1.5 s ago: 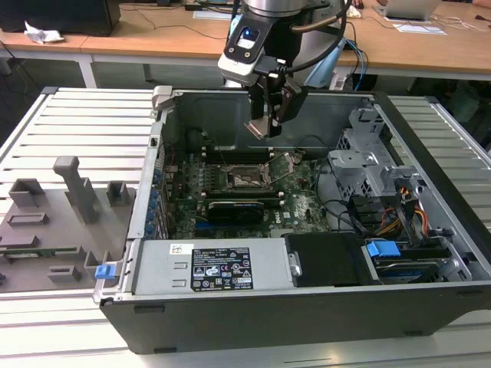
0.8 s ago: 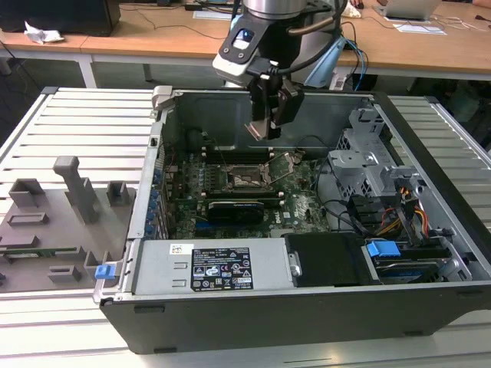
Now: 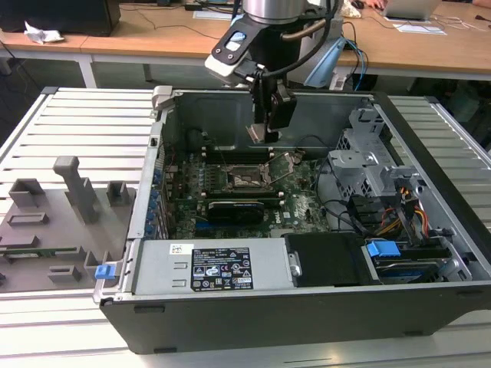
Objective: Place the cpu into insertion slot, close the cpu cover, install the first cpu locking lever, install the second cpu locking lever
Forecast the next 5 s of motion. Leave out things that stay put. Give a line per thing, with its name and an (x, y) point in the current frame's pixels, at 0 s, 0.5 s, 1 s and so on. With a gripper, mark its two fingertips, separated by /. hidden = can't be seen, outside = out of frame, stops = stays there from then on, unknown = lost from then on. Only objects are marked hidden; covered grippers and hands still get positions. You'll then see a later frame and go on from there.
square silver CPU: (264, 132) (264, 134) (263, 137) (262, 140) (261, 143) (261, 145) (260, 147) (259, 149) stops
gripper: (270, 140)/(262, 125) (269, 142)/(262, 126) (268, 145)/(262, 129) (266, 149)/(262, 133) (264, 151)/(261, 135) (264, 153)/(260, 137) (263, 156)/(260, 140) (263, 158)/(260, 142) stops

